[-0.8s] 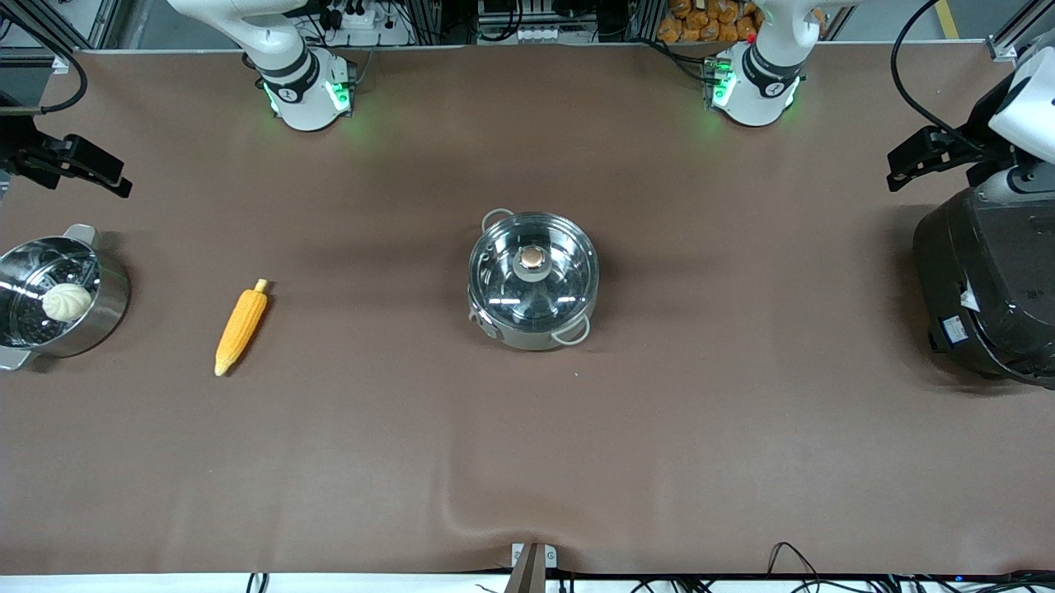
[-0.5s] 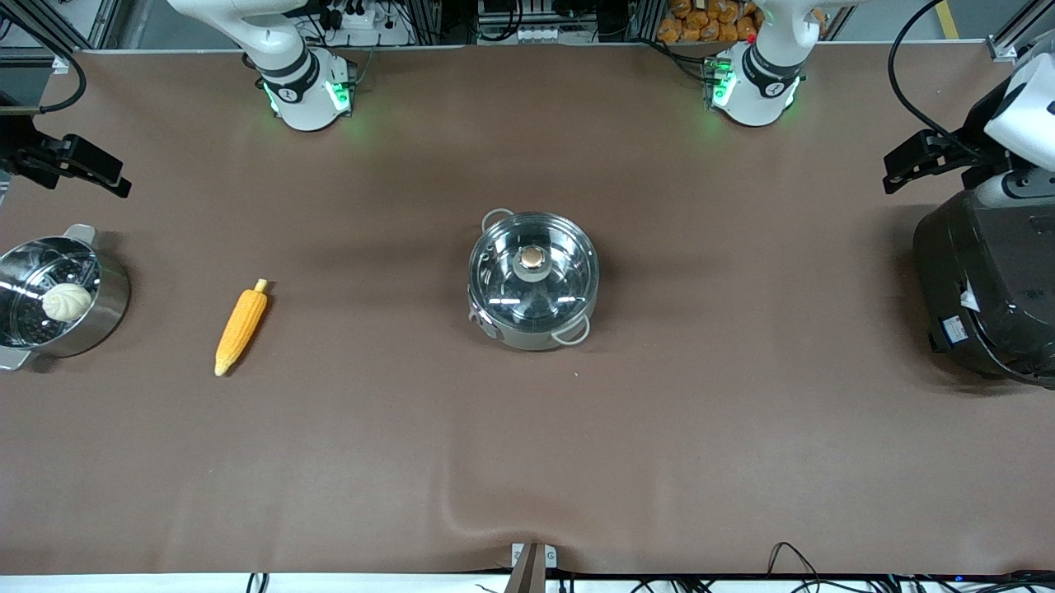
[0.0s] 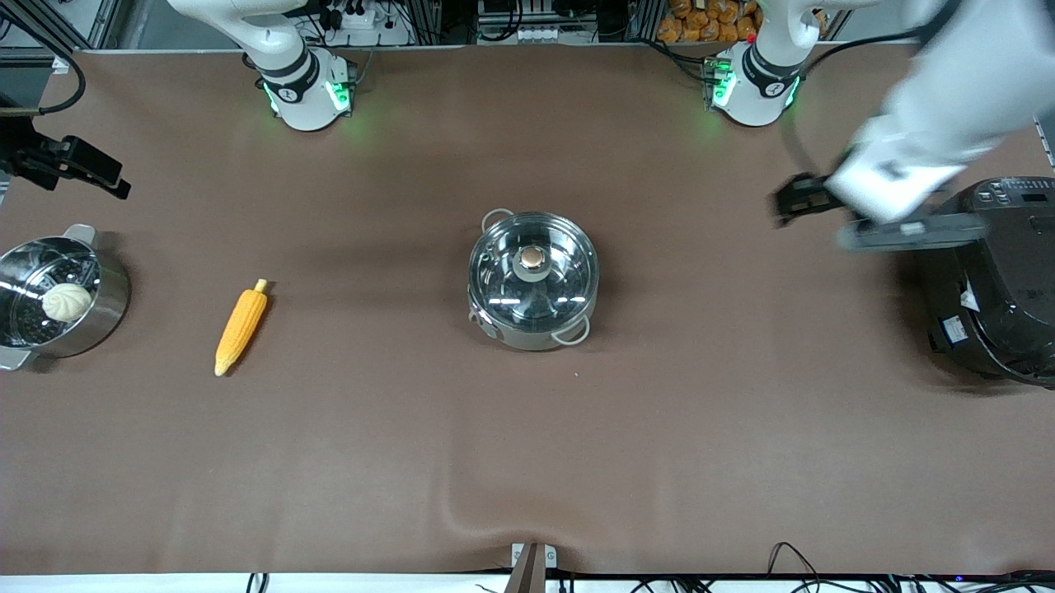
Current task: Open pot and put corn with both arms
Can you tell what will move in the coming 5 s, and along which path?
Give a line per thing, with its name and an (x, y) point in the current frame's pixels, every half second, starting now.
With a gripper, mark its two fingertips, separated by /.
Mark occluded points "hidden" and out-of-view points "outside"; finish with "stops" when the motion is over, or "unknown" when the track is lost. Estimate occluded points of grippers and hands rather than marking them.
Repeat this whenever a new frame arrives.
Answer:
yellow corn cob: (242, 326) (242, 326) (242, 326) (242, 326) (242, 326) (242, 326) (245, 325) (250, 324) (294, 319) (406, 277) (492, 260)
glass pot lid with knob: (532, 269) (532, 269) (532, 269) (532, 269) (532, 269) (565, 264) (671, 261) (790, 276) (793, 301) stops
robot's left gripper: (781, 223)/(848, 219) (562, 255)/(616, 241) (511, 268)/(558, 251) (509, 267)/(553, 251) (519, 267)/(543, 259) (525, 263)/(549, 254) (658, 234)/(690, 224) (788, 272)/(821, 268) (791, 300)/(819, 297) (791, 299)/(815, 295) (792, 292)/(814, 287)
robot's right gripper: (59, 185)/(126, 193) (96, 251)/(154, 260) (156, 309)/(203, 321) (196, 330)/(237, 342) (211, 333)/(249, 346) (216, 328)/(253, 343) (238, 324)/(255, 333) (246, 325)/(259, 332) (285, 321)/(299, 328) (410, 279)/(426, 288) (486, 259)/(502, 264)

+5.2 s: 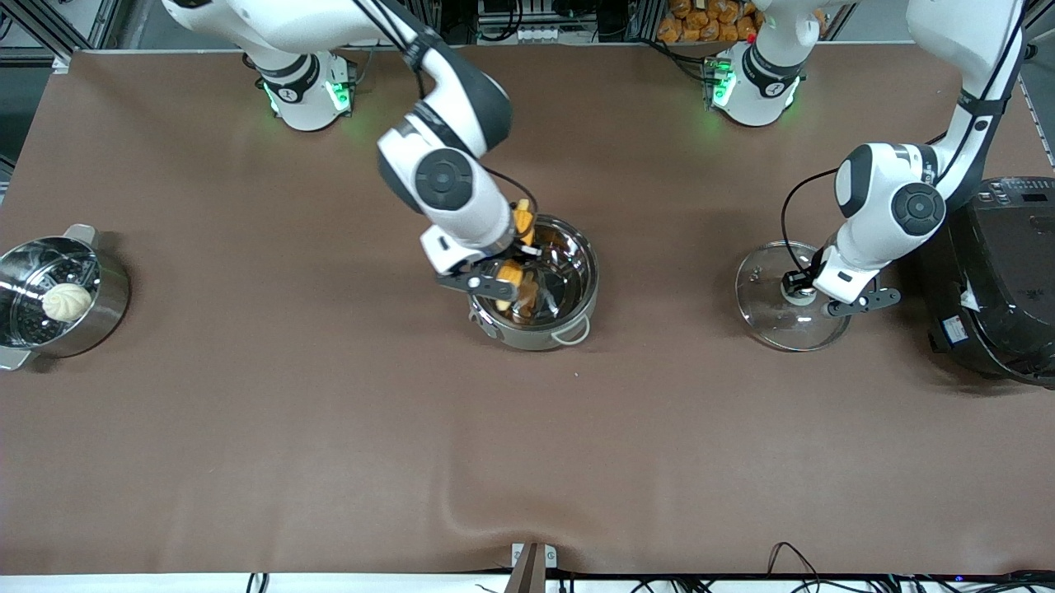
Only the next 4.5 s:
yellow corn cob: (514, 259) (528, 261) (536, 272) stops
robot's left gripper: (790, 292)/(813, 287) (799, 309)/(843, 301) (848, 297)/(902, 289) (873, 283)/(933, 277) (891, 258)/(959, 253) (875, 252)/(944, 250) (894, 240)/(963, 236) stops
robot's right gripper: (507, 258)/(523, 262) (518, 263)/(536, 265) (510, 270)/(553, 273) (461, 282)/(511, 290) (236, 239)/(295, 248) (33, 208)/(107, 209) outside/(59, 201) (35, 203)/(102, 206) (32, 196)/(99, 199) (35, 191)/(102, 195)

